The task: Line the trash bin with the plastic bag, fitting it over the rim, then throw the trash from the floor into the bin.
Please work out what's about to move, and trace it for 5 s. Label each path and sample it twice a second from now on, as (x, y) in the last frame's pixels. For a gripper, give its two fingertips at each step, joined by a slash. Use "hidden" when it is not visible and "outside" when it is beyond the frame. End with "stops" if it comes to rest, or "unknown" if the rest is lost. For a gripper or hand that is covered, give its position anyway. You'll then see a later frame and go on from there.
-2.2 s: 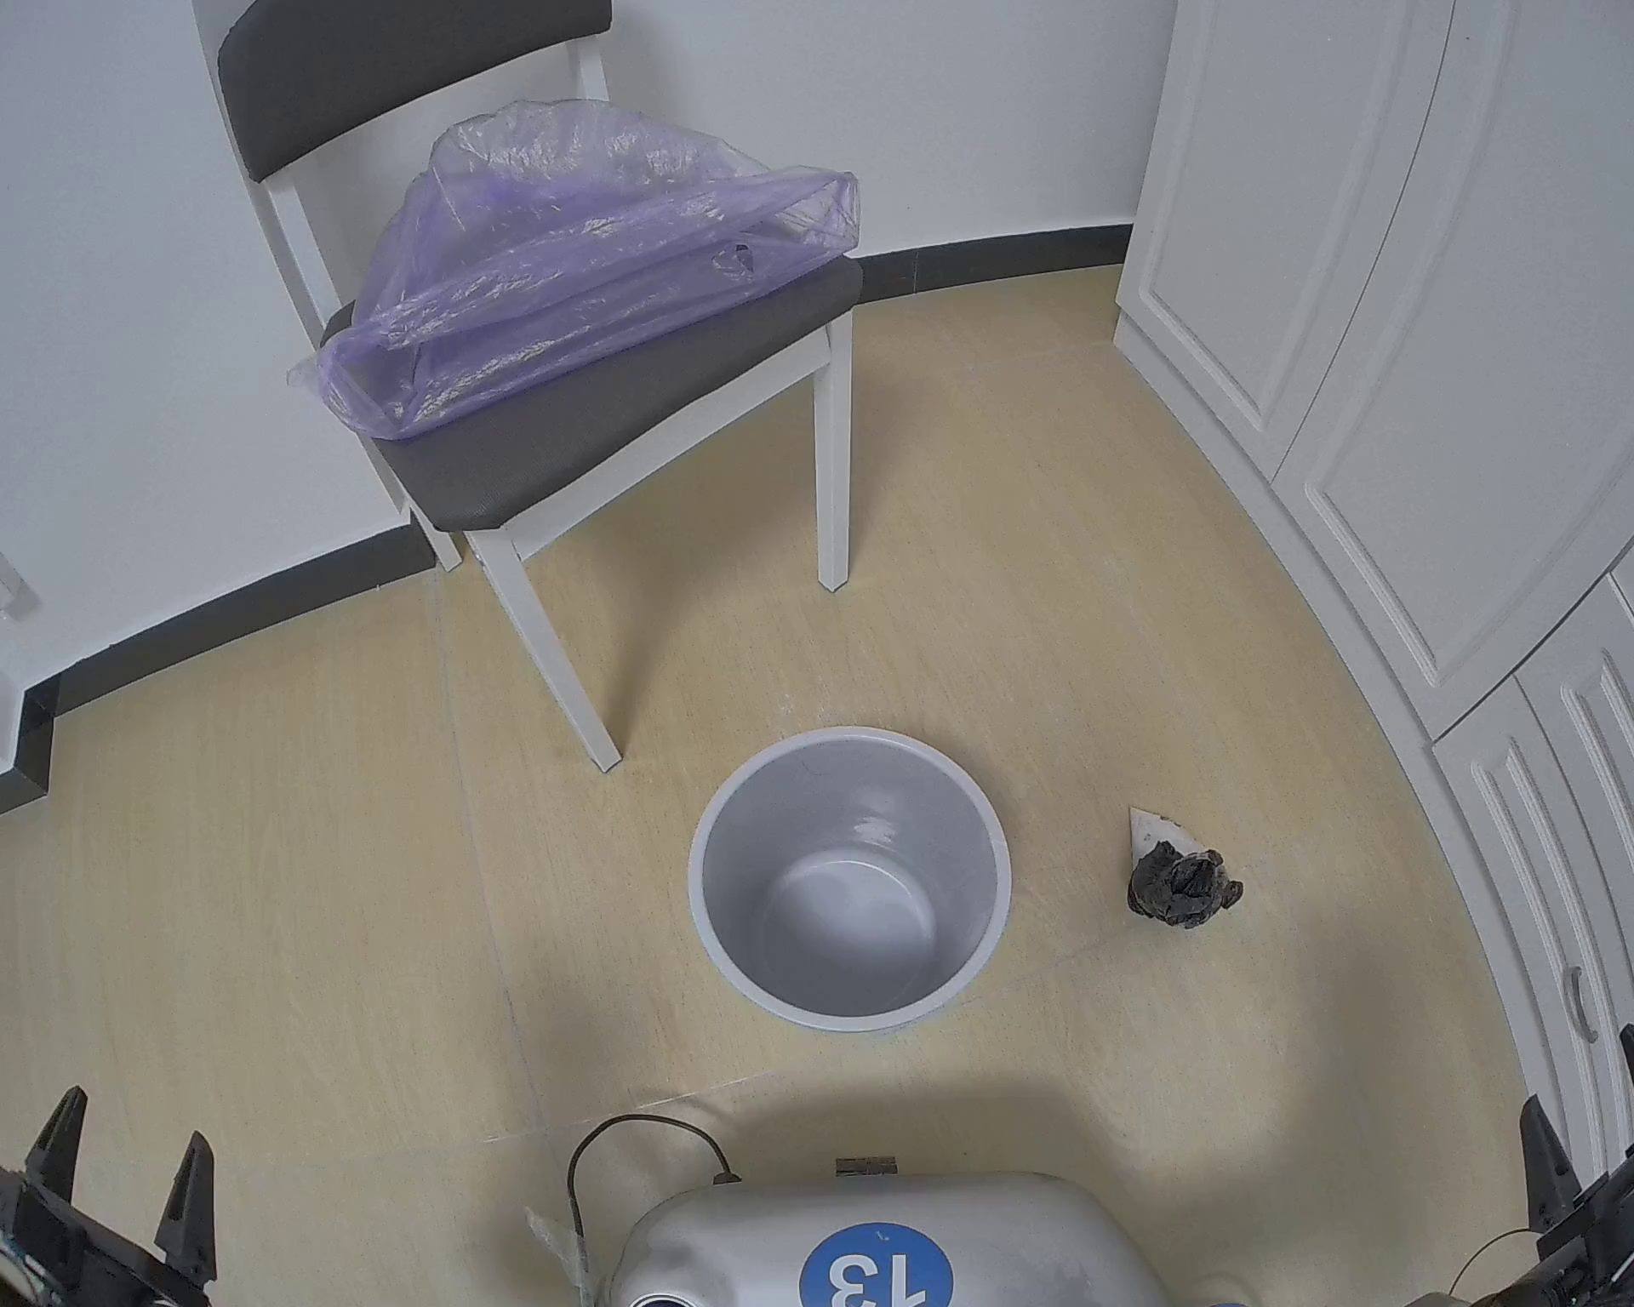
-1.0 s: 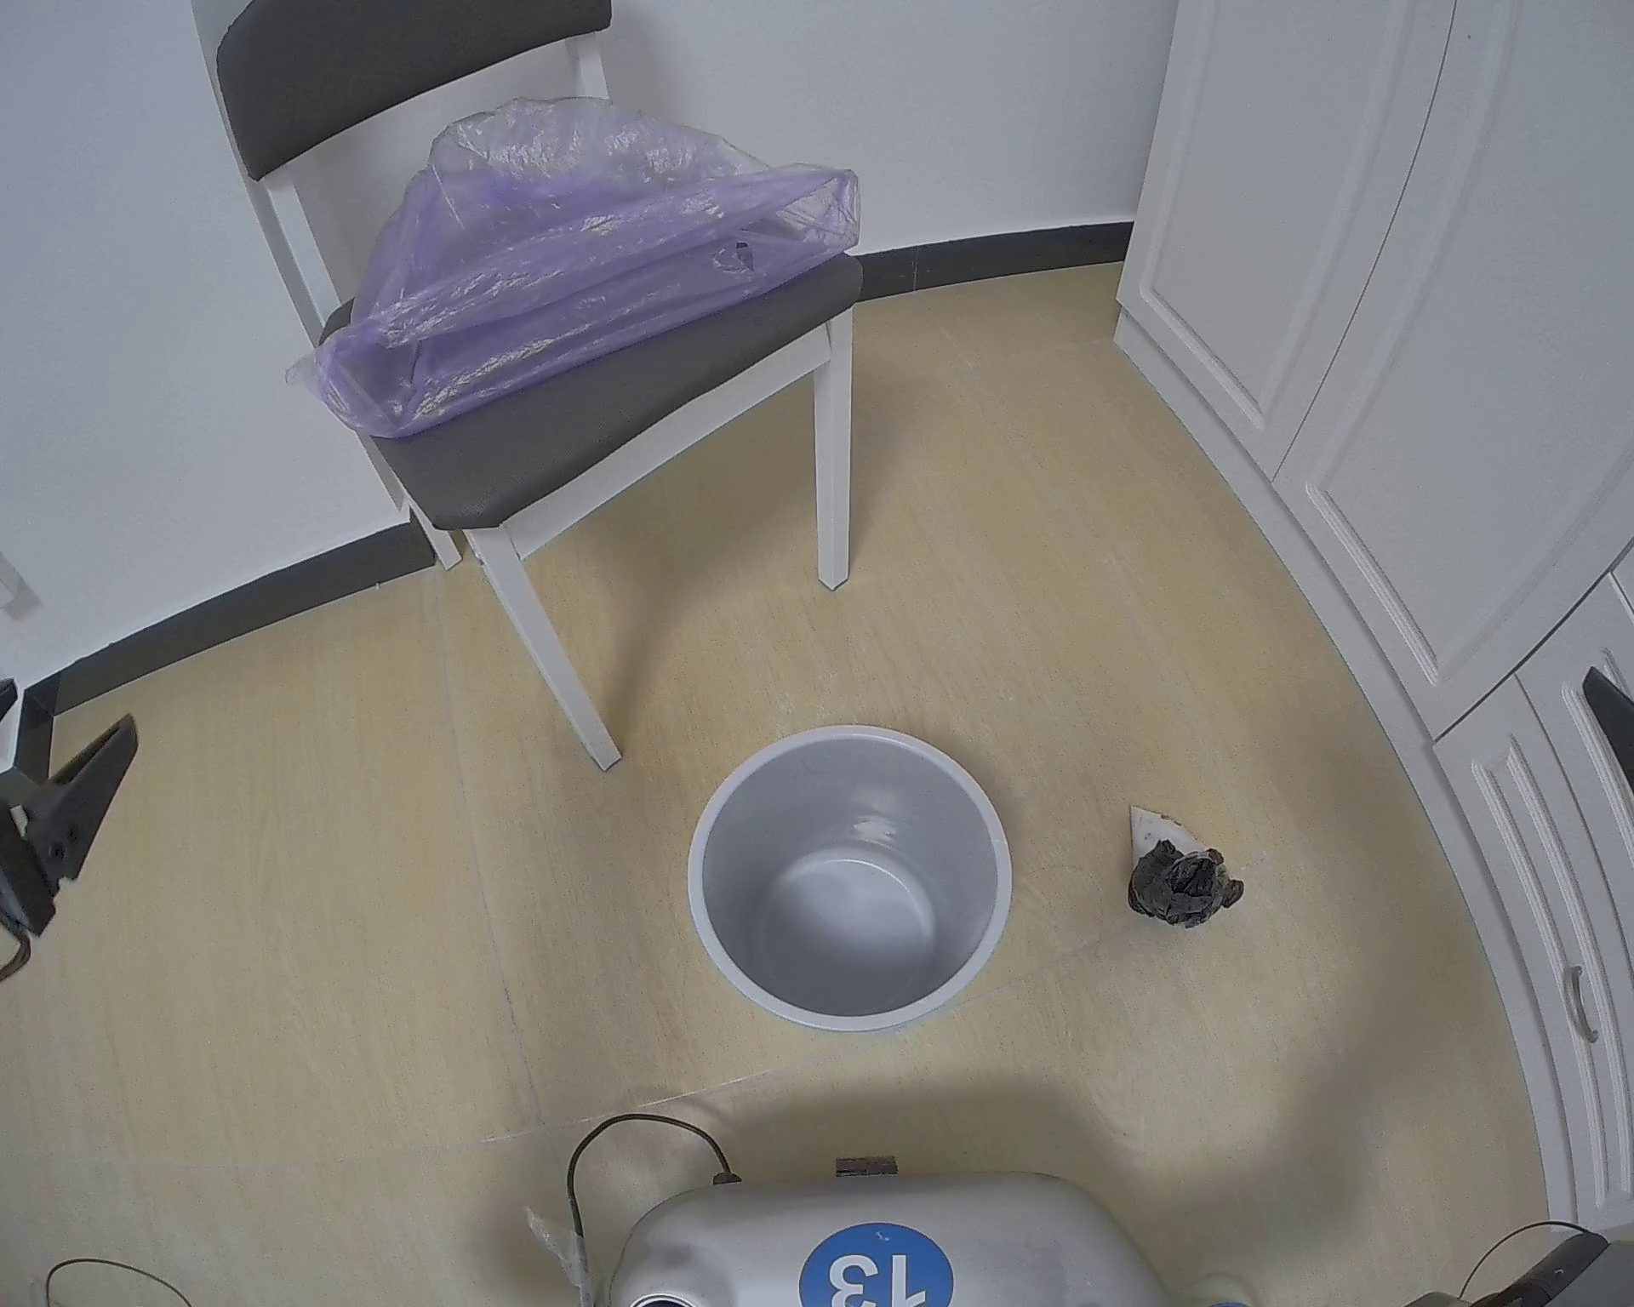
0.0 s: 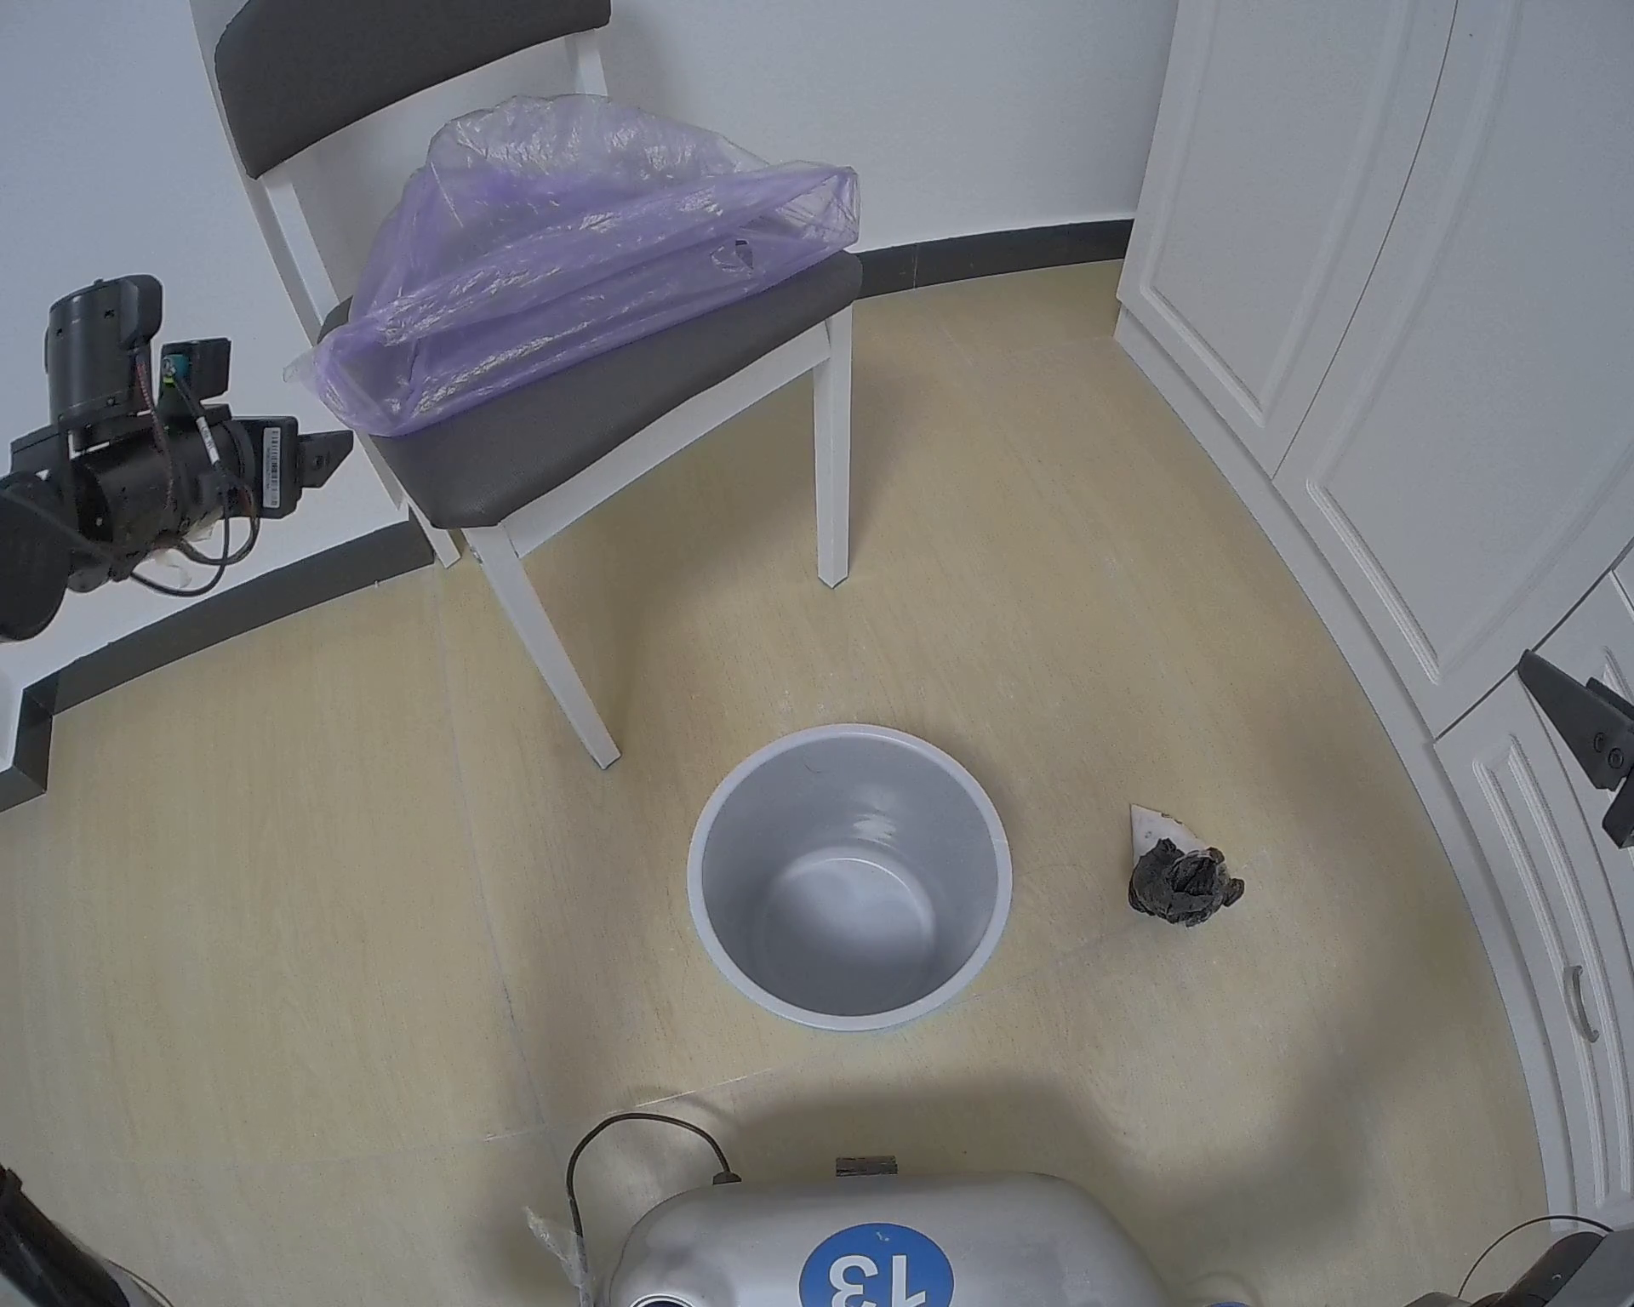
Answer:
purple plastic bag: (575, 260) (575, 260) (572, 258) (575, 255) (592, 225) (608, 204) (633, 268) (722, 404) (774, 493) (760, 485) (717, 420)
robot's left gripper: (234, 435)/(351, 440) (269, 405)/(379, 396) (340, 419)/(352, 418) (358, 389)/(364, 388) (433, 254)/(439, 253) (548, 118)/(556, 118) (599, 55)/(608, 56) outside outside outside outside
robot's right gripper: (1533, 658)/(1593, 687) (1530, 654)/(1589, 684) (1529, 661)/(1589, 690) (1518, 678)/(1579, 696) (1480, 503)/(1546, 546) (1404, 472)/(1483, 517) (1359, 432)/(1448, 483) (1324, 392)/(1417, 452) (1255, 478)/(1341, 531) (1285, 594)/(1354, 639) (1300, 552)/(1364, 602)

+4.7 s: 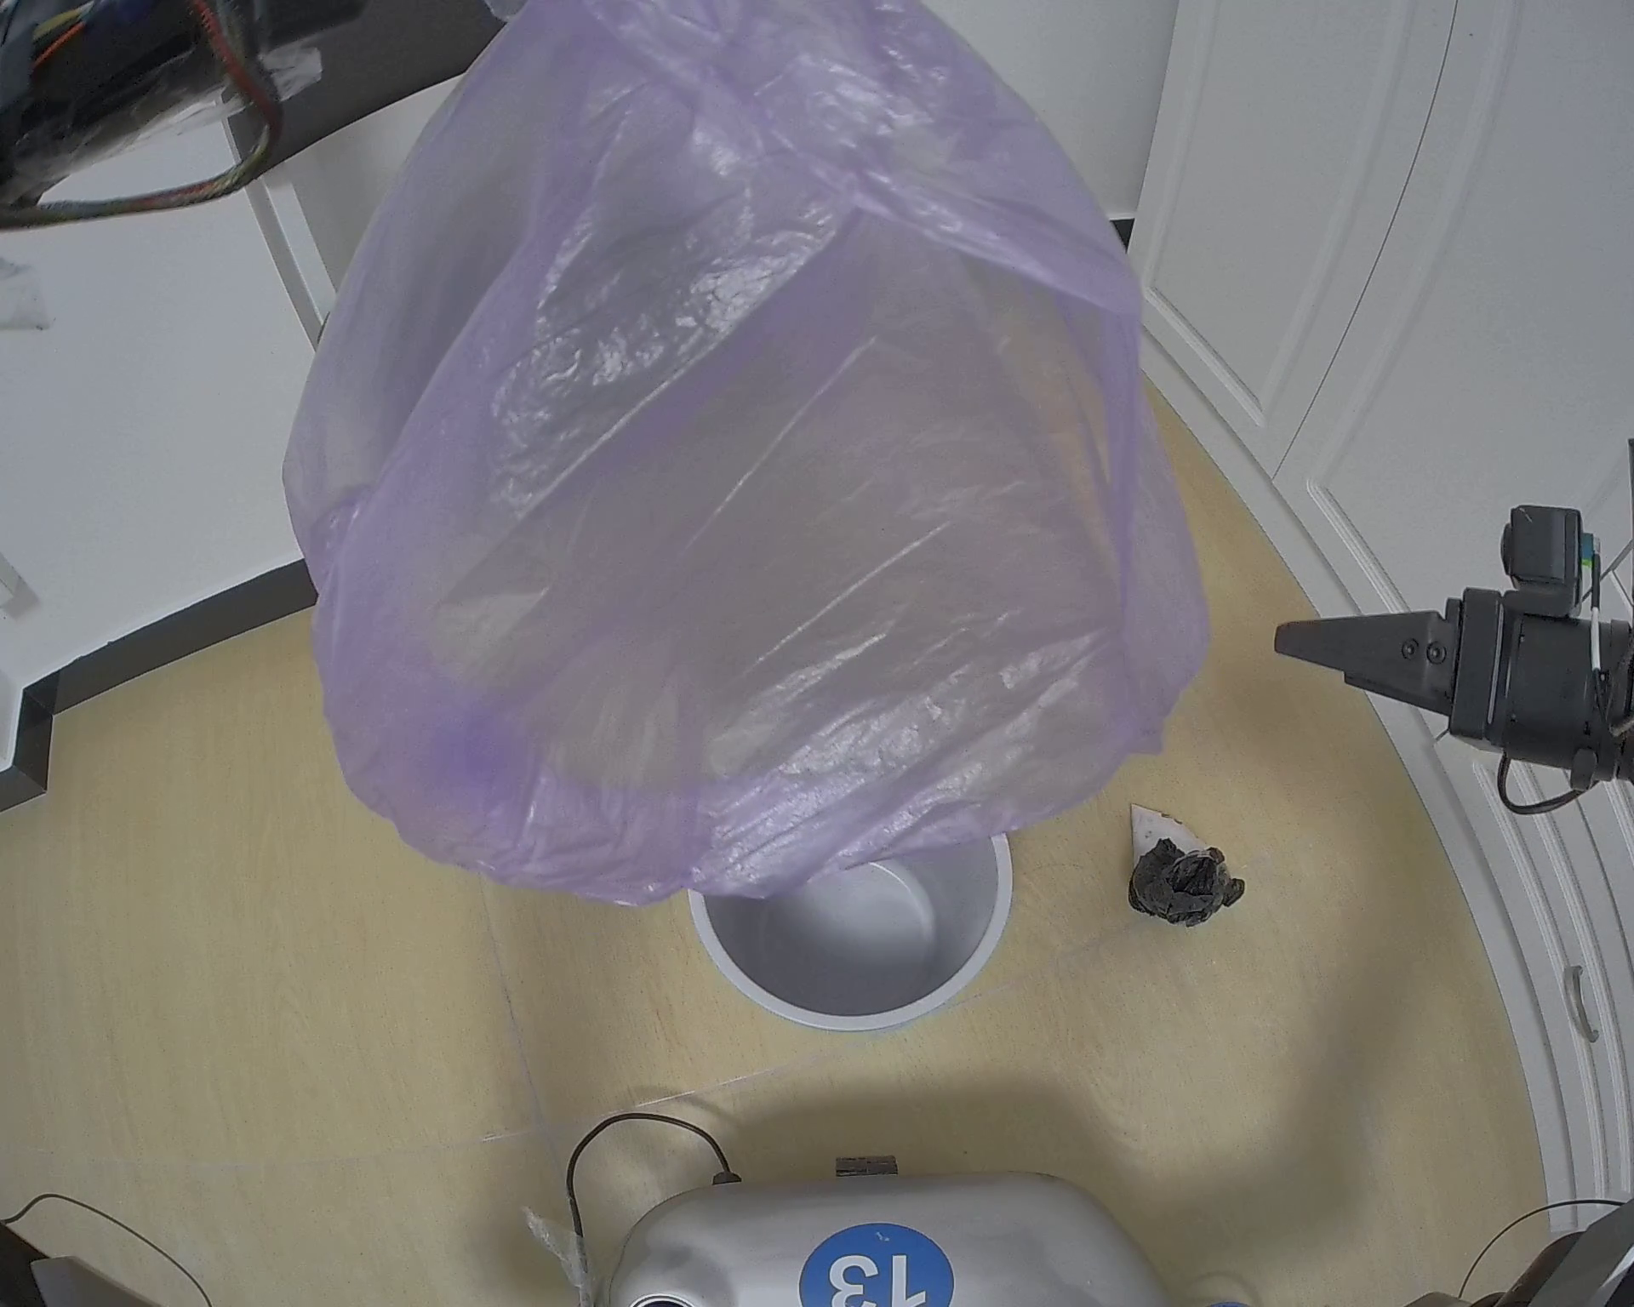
purple plastic bag: (740, 465) (702, 390) (747, 374) (801, 419) (801, 477) (766, 475) (817, 408) (894, 368) (901, 376) (908, 384) (880, 428)
robot's right gripper: (1290, 647)/(1355, 680) (1256, 482)/(1329, 551) (1134, 411)/(1210, 495) (1203, 487)/(1279, 564) (1269, 697)/(1332, 726) (1258, 716)/(1322, 740) (1221, 690)/(1297, 723) (1216, 720)/(1299, 747) (1218, 739)/(1306, 763) (1266, 706)/(1347, 736) (1448, 550)/(1495, 607)

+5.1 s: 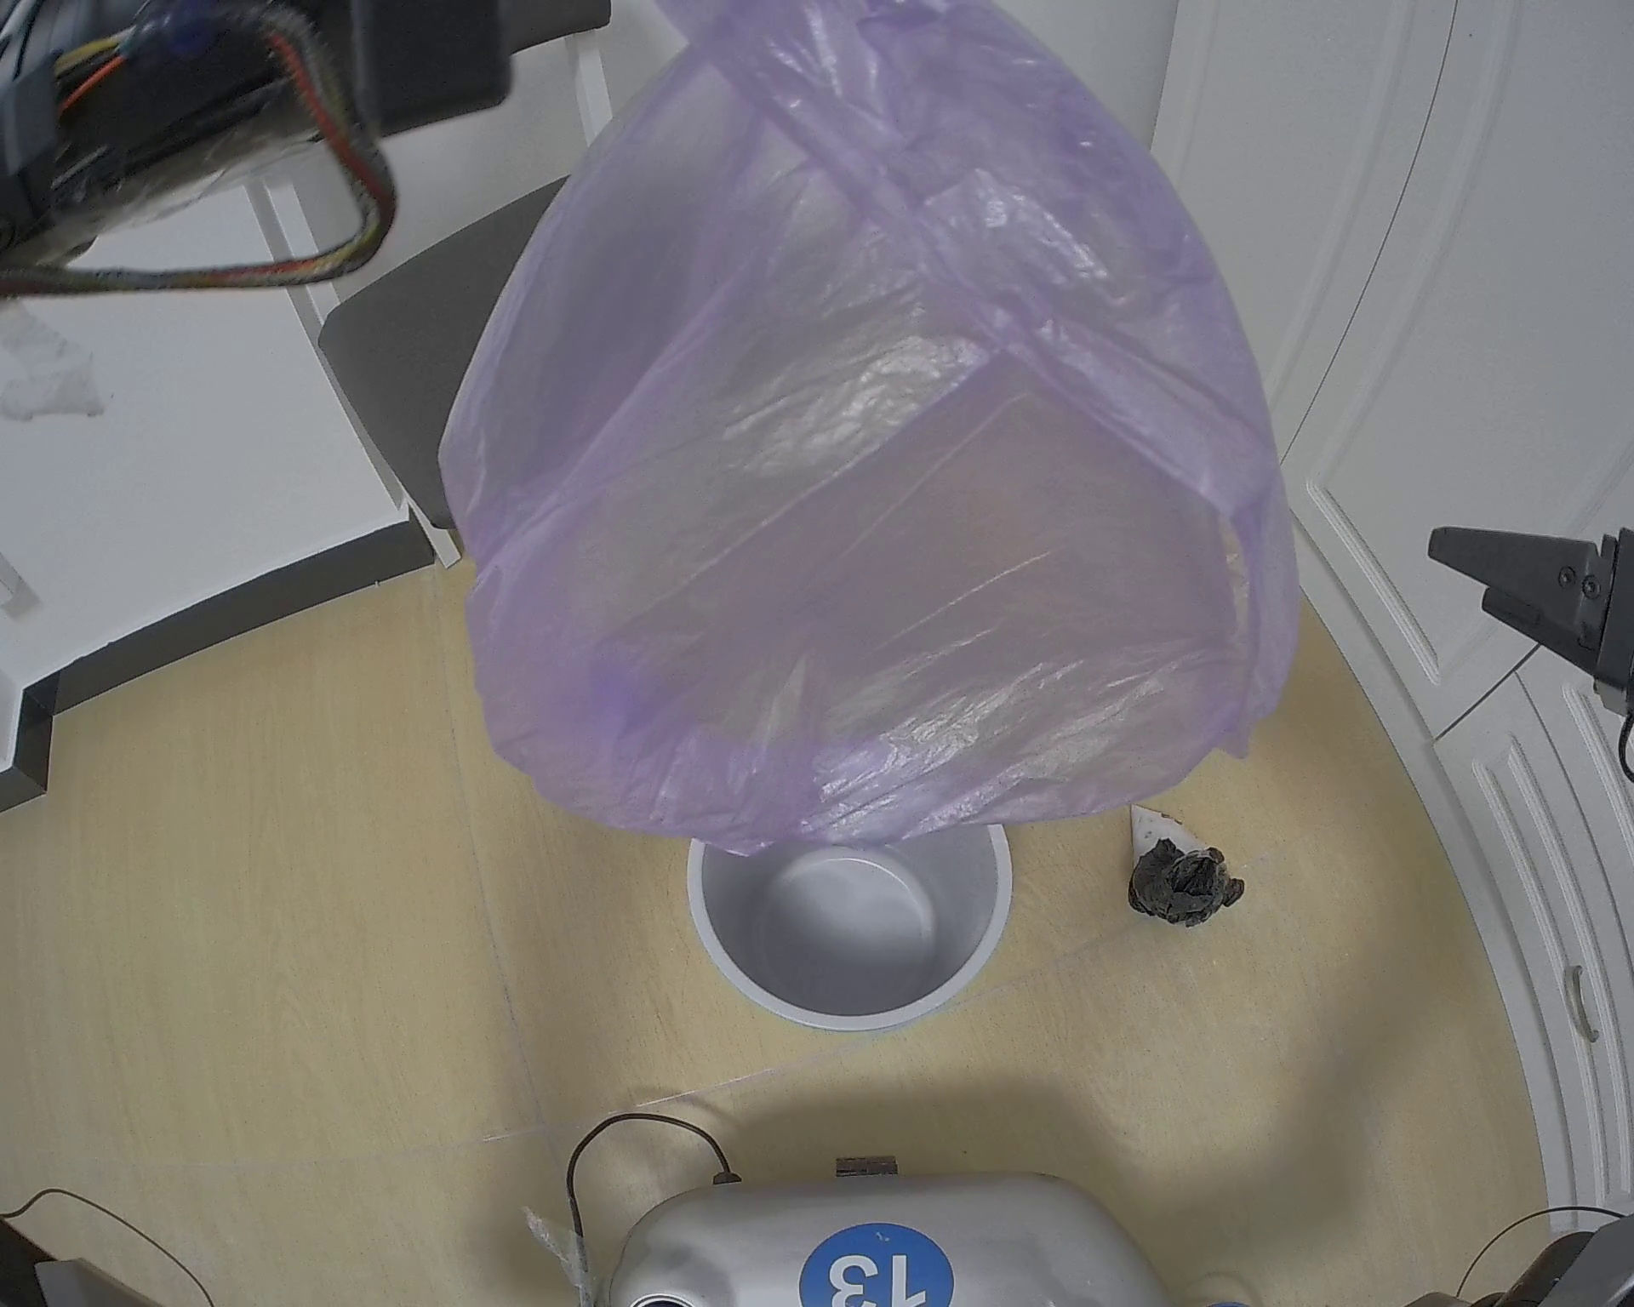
purple plastic bag: (873, 439) (837, 462) (827, 462) (845, 464) (873, 485) (900, 498) (912, 503) (916, 511) (914, 513) (906, 475) (877, 511)
robot's right gripper: (1438, 532)/(1489, 592) (1281, 502)/(1360, 566) (1175, 608)/(1269, 647) (1201, 655)/(1293, 676) (1242, 710)/(1326, 712) (1270, 852)/(1348, 820) (1250, 990)/(1332, 910) (1223, 1022)/(1309, 918) (1197, 1096)/(1285, 962) (1216, 923)/(1296, 817) (1302, 706)/(1368, 668)

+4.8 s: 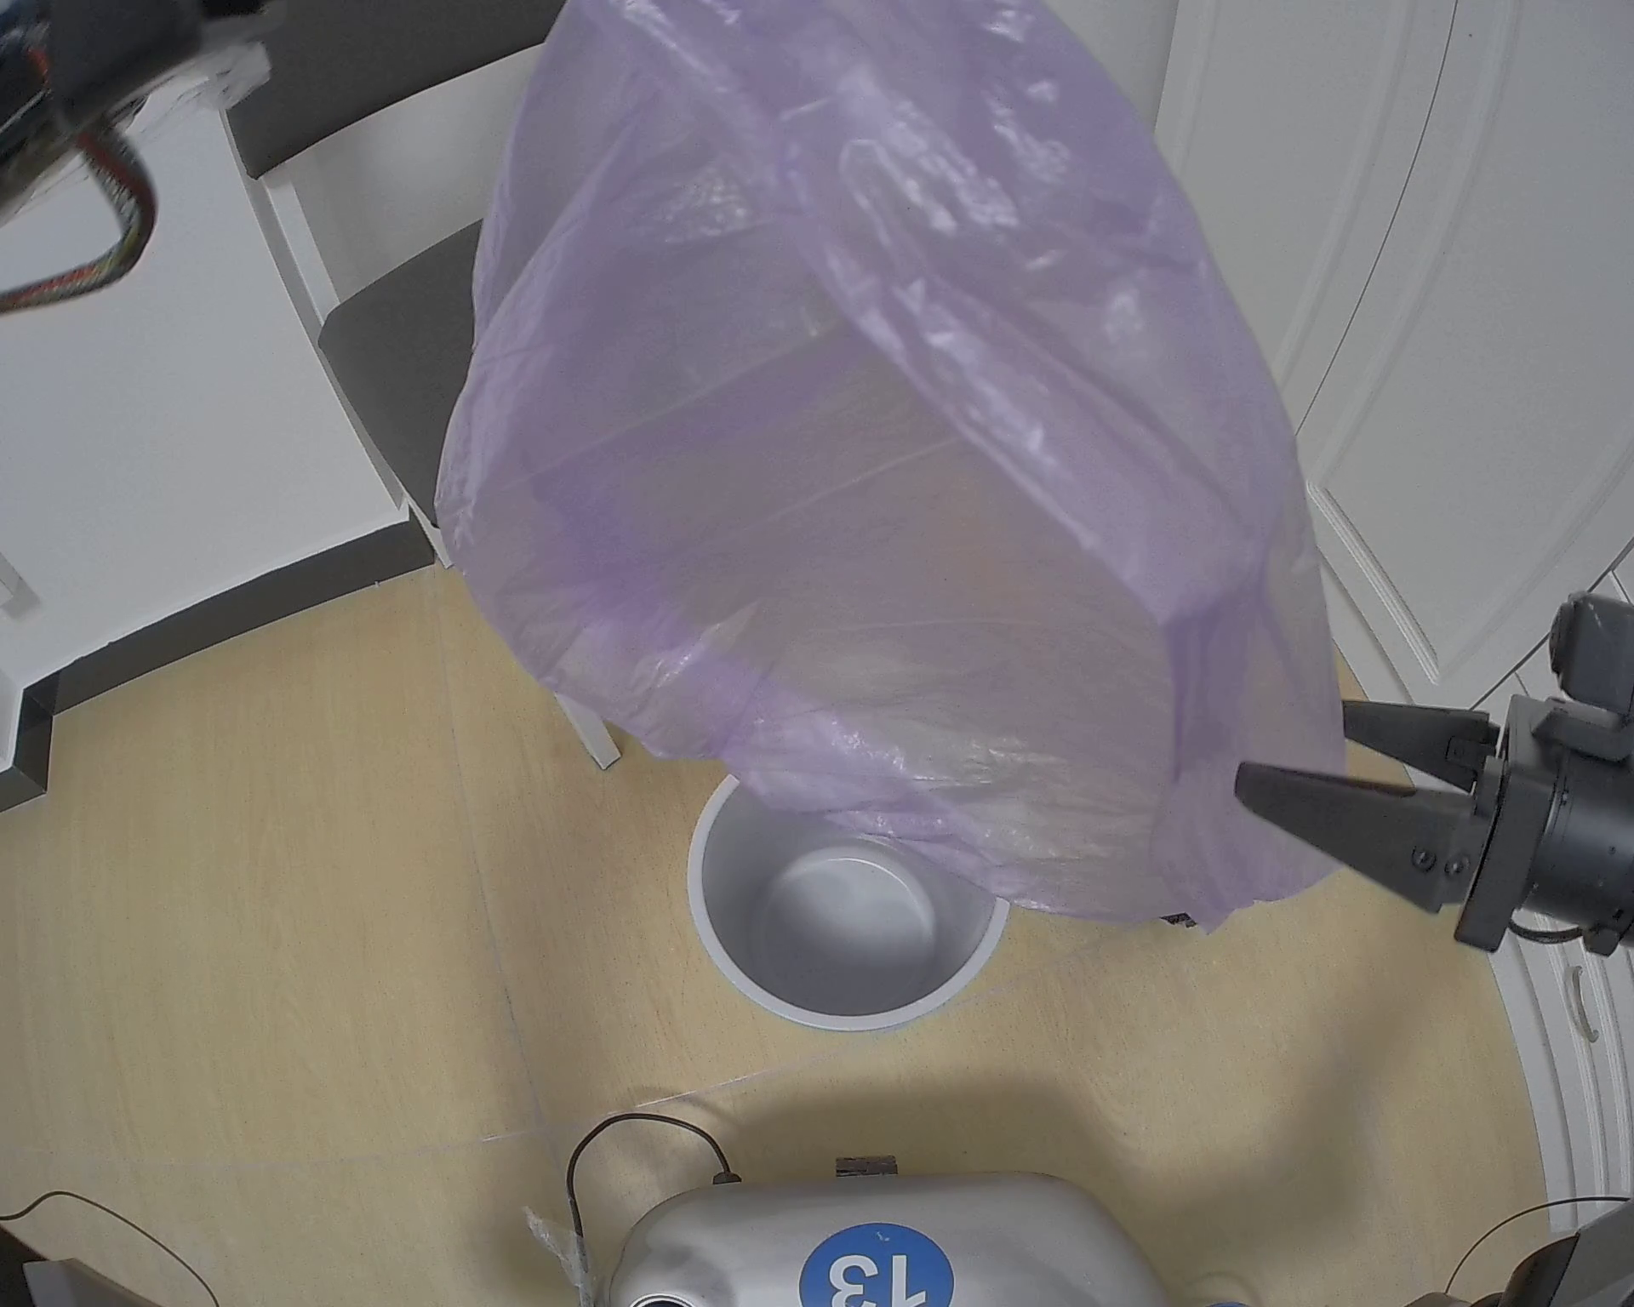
purple plastic bag: (894, 460) (853, 587) (860, 664) (828, 668) (820, 634) (852, 591) (858, 566) (848, 582) (833, 583) (820, 549) (803, 482)
robot's left gripper: outside (811, 286)/(823, 301) (861, 231)/(874, 245) (909, 142)/(923, 153) (887, 111)/(902, 120) (867, 118)/(880, 128) (897, 77)/(911, 85) (923, 80)/(937, 88) (853, 45)/(865, 51) outside outside
robot's right gripper: (1270, 756)/(1342, 702) (1327, 669)/(1391, 643) (1285, 754)/(1333, 676) (1241, 973)/(1291, 811) (1223, 957)/(1286, 813) (1344, 712)/(1406, 693) (1241, 785)/(1326, 782) (1182, 873)/(1270, 849) (1166, 1034)/(1249, 948) (1085, 1032)/(1179, 949) (973, 933)/(1087, 880)

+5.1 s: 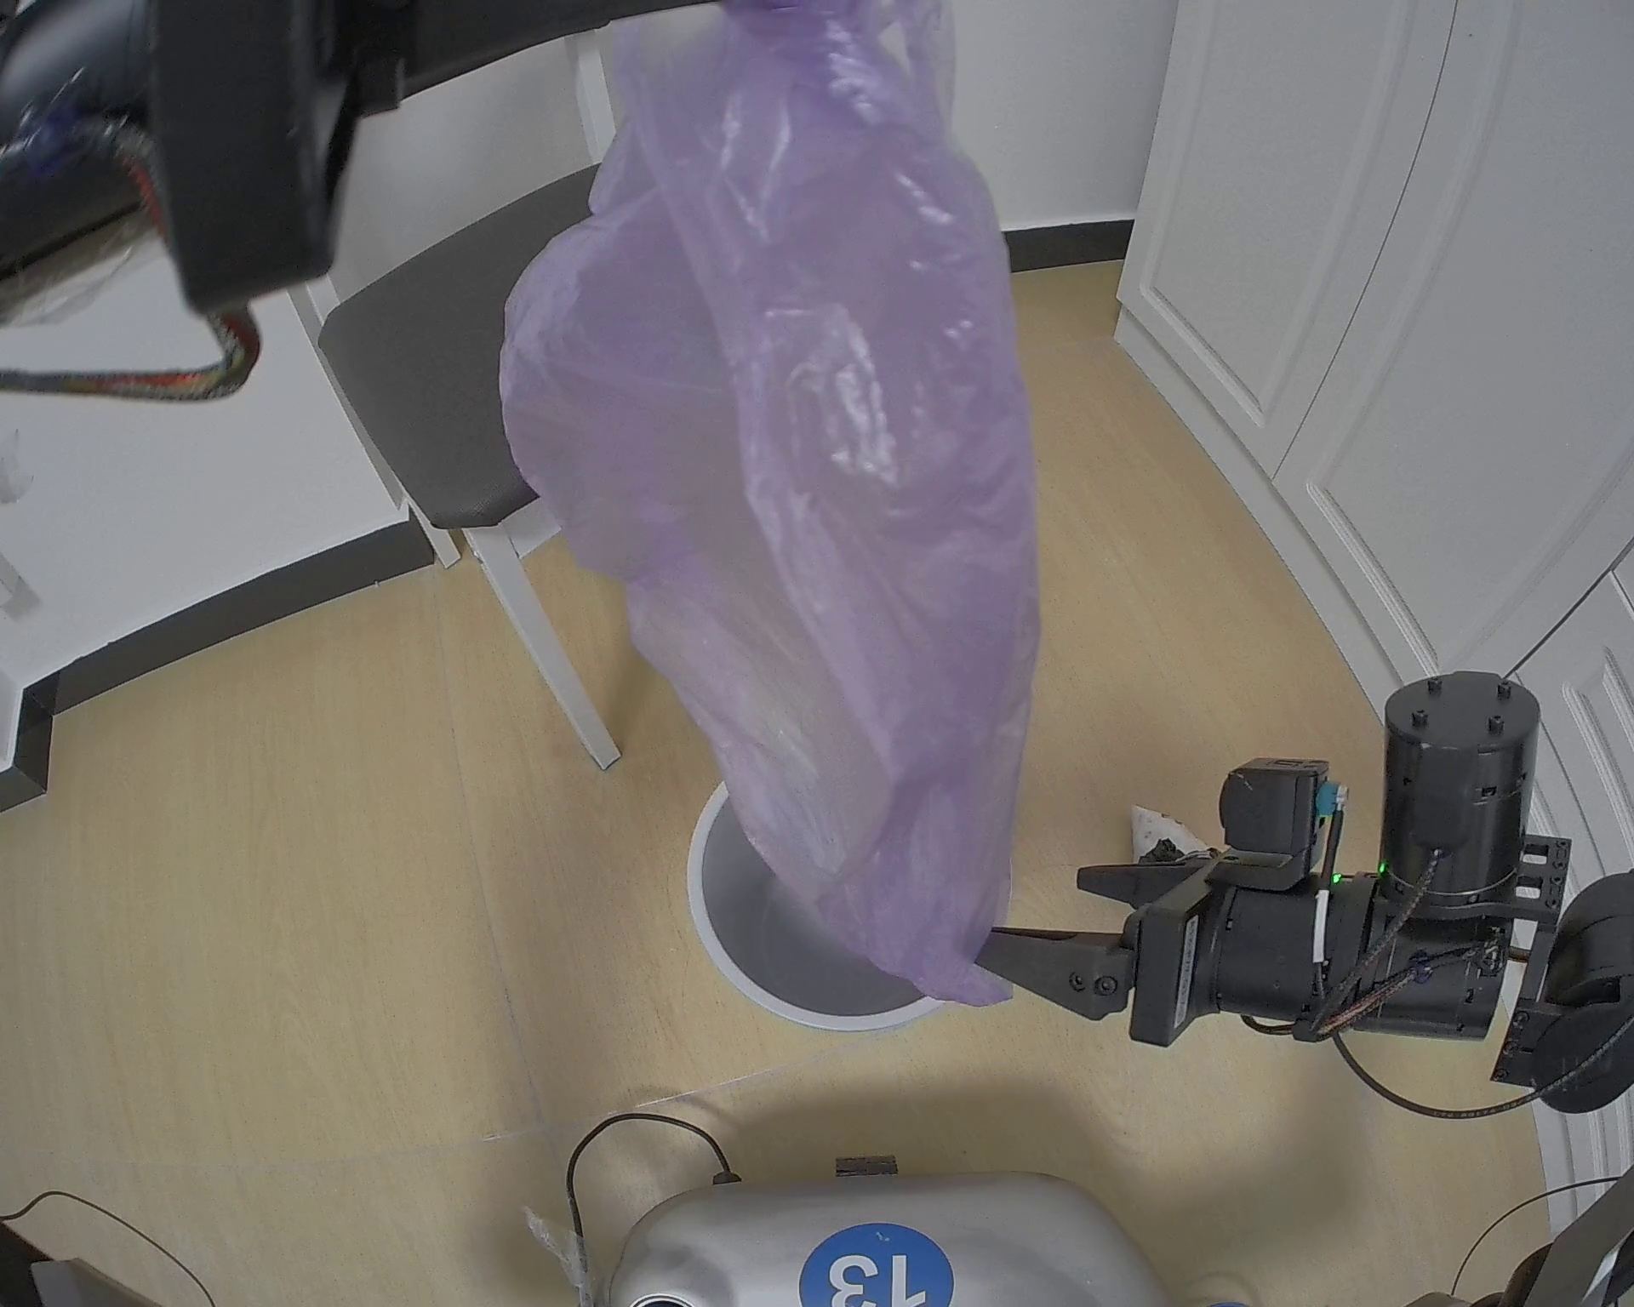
purple plastic bag: (799, 467) (799, 477) (799, 454) (789, 465) (779, 475) (771, 516) (765, 539) (787, 522) (804, 501) (814, 531) (825, 557)
robot's left gripper: outside outside outside outside outside outside outside outside outside outside (766, 73)/(777, 78)
robot's right gripper: (963, 942)/(1079, 886) (875, 984)/(1007, 918) (940, 915)/(1067, 868) (1037, 860)/(1145, 840) (1010, 870)/(1105, 859) (978, 963)/(1059, 936) (860, 1038)/(956, 978) (778, 982)/(887, 934) (854, 893)/(958, 864) (918, 961)/(1021, 908) (1017, 904)/(1022, 902)

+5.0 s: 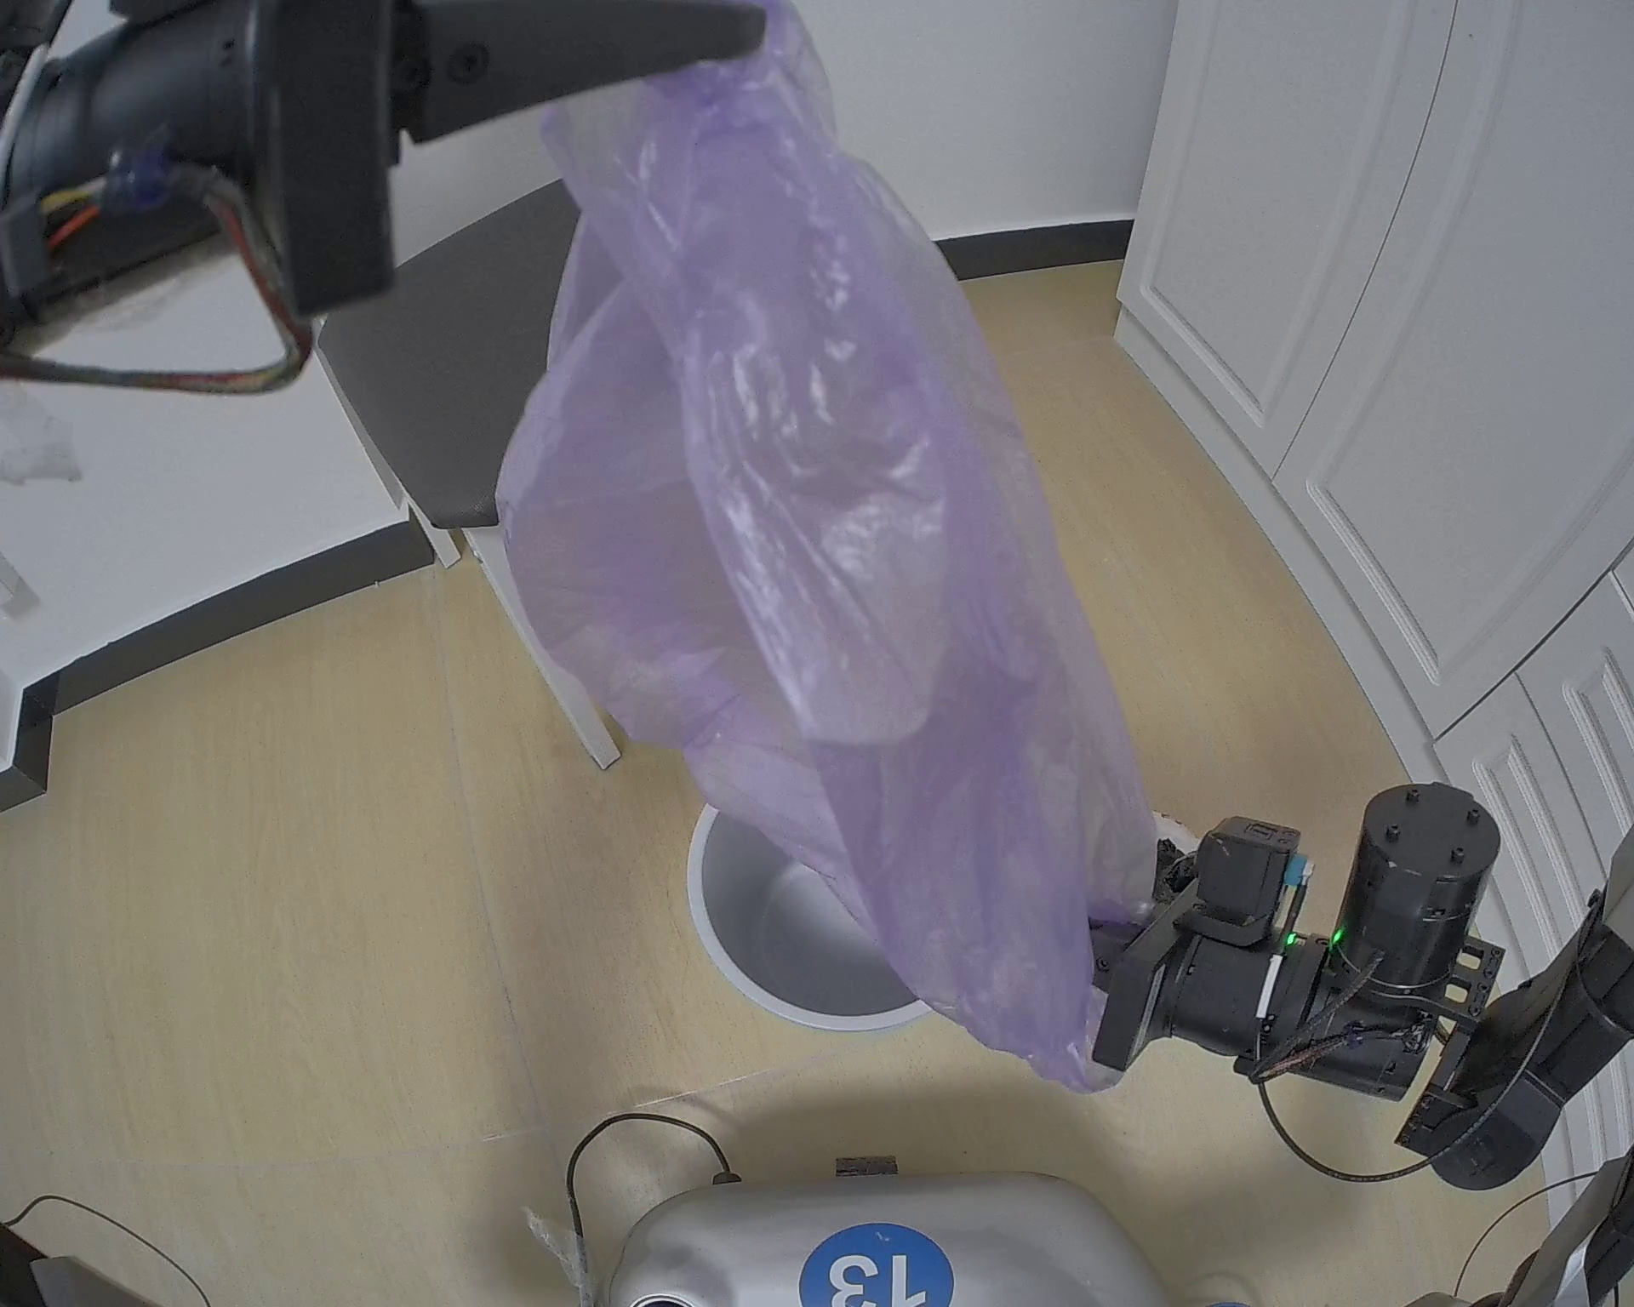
purple plastic bag: (825, 557) (876, 653) (864, 790) (891, 813) (872, 846) (915, 841) (890, 851) (854, 870) (859, 894) (864, 918) (868, 937)
robot's left gripper: (766, 73)/(777, 78) (680, 396)/(689, 405) (541, 719)/(548, 727) (733, 710)/(742, 715) (926, 691)/(936, 693) (955, 744)/(963, 746) (805, 745)/(811, 746) (711, 833)/(716, 835) (668, 882)/(673, 884) (675, 888)/(680, 891) (649, 942)/(653, 946)
robot's right gripper: (1017, 904)/(1022, 902) (1121, 874)/(1126, 870) (1149, 823)/(1155, 820) (1019, 706)/(1026, 703) (909, 783)/(916, 779) (987, 795)/(993, 792) (929, 783)/(935, 781) (972, 756)/(977, 755) (983, 778)/(988, 777) (1007, 831)/(1013, 828) (1022, 881)/(1028, 879)

